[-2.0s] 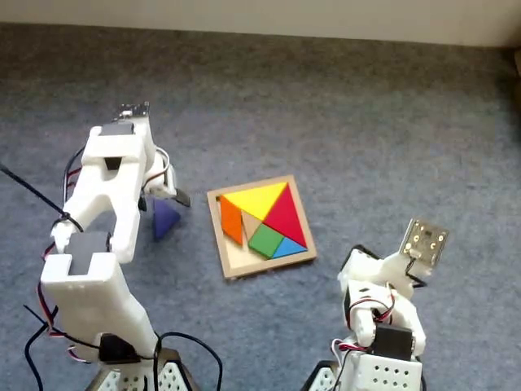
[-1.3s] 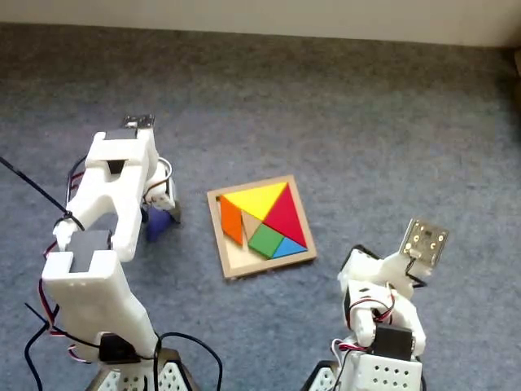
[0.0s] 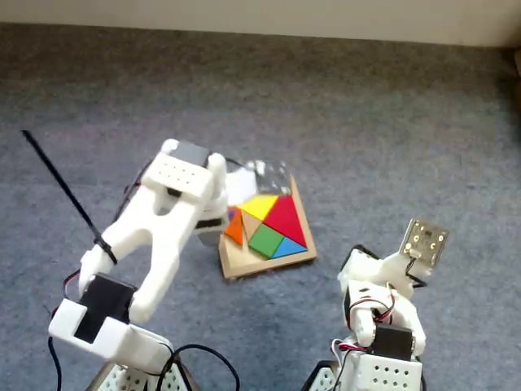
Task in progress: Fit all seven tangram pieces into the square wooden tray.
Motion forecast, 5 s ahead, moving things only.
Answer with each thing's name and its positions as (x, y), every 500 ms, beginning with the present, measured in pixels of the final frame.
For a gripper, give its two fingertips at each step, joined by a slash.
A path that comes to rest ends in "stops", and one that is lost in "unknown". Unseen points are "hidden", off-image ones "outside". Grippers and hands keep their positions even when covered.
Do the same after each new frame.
purple triangle piece: (220, 220) (216, 275) (216, 275) (216, 275) (217, 273) (227, 272) (234, 285) (237, 292) (235, 295) (232, 297) (224, 299)
left gripper: (214, 213)/(210, 244) (225, 244)/(220, 270) (204, 235)/(202, 260) (172, 273)/(188, 293) (182, 264)/(201, 281) (200, 268)/(216, 278) (206, 251)/(223, 258) (215, 264)/(238, 274) (220, 286)/(251, 292) (218, 292)/(250, 293) (202, 281)/(228, 284)

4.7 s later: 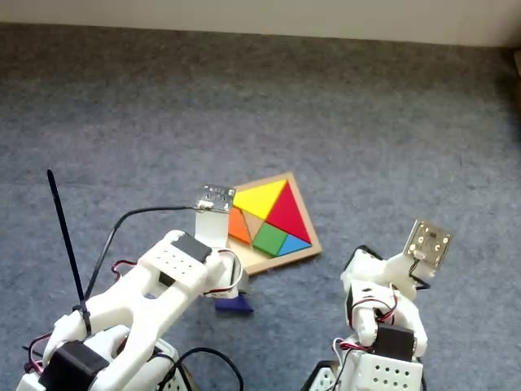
purple triangle piece: (231, 297) (219, 301) (206, 304) (201, 305) (202, 306) (204, 306) (200, 292) (198, 282) stops
left gripper: (217, 293)/(247, 293) (192, 274)/(215, 277) (168, 254)/(184, 261) (173, 259)/(178, 275) (191, 276)/(188, 300) (201, 288)/(197, 314) (195, 281)/(202, 305) (185, 267)/(201, 291) (184, 268)/(195, 296) (185, 273)/(187, 306) (187, 272)/(188, 302)

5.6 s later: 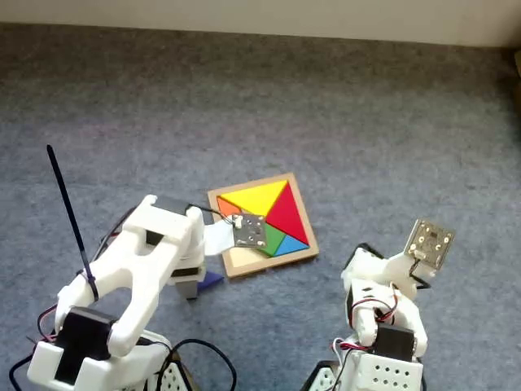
purple triangle piece: (198, 279) (194, 287) (191, 292) (191, 292) (191, 292) (193, 286) (205, 275) (220, 263) (235, 252) (240, 254) (240, 255)
left gripper: (190, 270)/(190, 298) (189, 263)/(188, 289) (187, 268)/(186, 295) (183, 290)/(182, 324) (186, 285)/(182, 319) (188, 278)/(184, 310) (199, 267)/(195, 297) (213, 255)/(209, 284) (228, 244)/(223, 271) (237, 237)/(235, 262) (218, 243)/(217, 255)

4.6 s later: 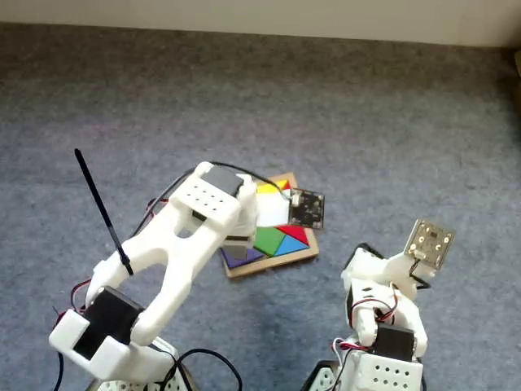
left gripper: (239, 236)/(237, 260) (213, 244)/(212, 254) (203, 263)/(208, 270) (215, 256)/(221, 262) (220, 255)/(225, 261) (221, 261)/(227, 267) (229, 248)/(235, 255) (232, 246)/(239, 252) (236, 244)/(243, 250) (230, 266)/(239, 272) (174, 250)/(184, 253)

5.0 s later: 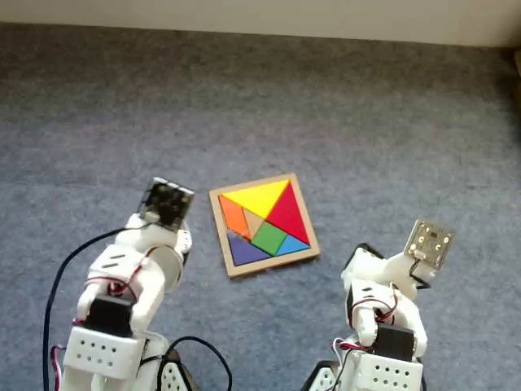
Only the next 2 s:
left gripper: (174, 250)/(184, 253) (161, 255)/(171, 257) (151, 267)/(161, 268) (150, 281)/(160, 282) (151, 283)/(160, 284)
right gripper: (354, 273)/(344, 269) (354, 273)/(344, 269) (346, 284)/(336, 280) (342, 292)/(332, 288) (342, 293)/(332, 289)

